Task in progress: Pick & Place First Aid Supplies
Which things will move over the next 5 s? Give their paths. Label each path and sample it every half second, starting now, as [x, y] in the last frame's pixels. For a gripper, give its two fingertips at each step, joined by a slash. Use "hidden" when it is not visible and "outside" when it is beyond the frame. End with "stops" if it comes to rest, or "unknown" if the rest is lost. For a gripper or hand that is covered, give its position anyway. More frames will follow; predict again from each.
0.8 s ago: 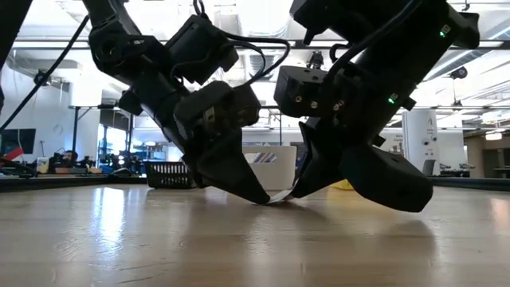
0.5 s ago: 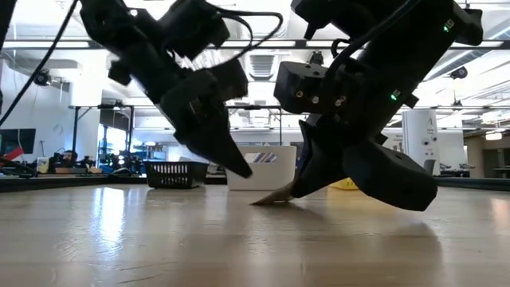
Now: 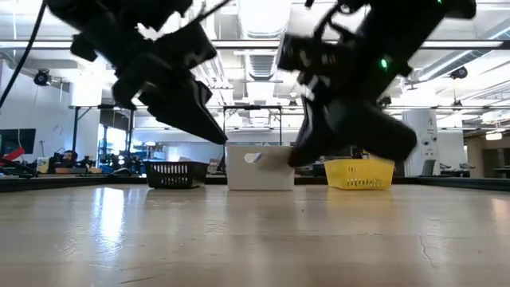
small white printed packet: [277, 162] [267, 133] [245, 117] [236, 112] [233, 110] [206, 116] [179, 123] [178, 143] [175, 170] stops
robot's left gripper: [222, 143]/[222, 143] [222, 118]/[222, 118] [233, 105]/[229, 106] [234, 105]/[231, 106] [232, 105]/[232, 105] [206, 107]/[206, 107] [180, 116]/[180, 115] [177, 139]/[178, 138] [180, 124]/[186, 124] [183, 77]/[183, 74] [146, 27]/[146, 27]
robot's right gripper: [293, 168]/[293, 168] [286, 141]/[286, 141] [261, 128]/[261, 128] [251, 121]/[251, 121] [246, 118]/[247, 118] [273, 122]/[277, 124] [277, 124]/[281, 125] [278, 124]/[281, 125] [291, 128]/[292, 129] [299, 51]/[298, 53] [331, 15]/[330, 17]

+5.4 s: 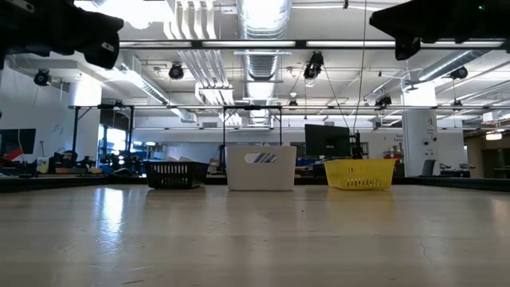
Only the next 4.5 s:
robot's left gripper: [122, 26]/[122, 26] [106, 18]/[106, 18] [121, 52]/[121, 52] [117, 82]/[117, 82] stops
robot's right gripper: [368, 18]/[366, 21] [392, 19]/[390, 22] [397, 58]/[395, 61] [397, 73]/[395, 75] stops

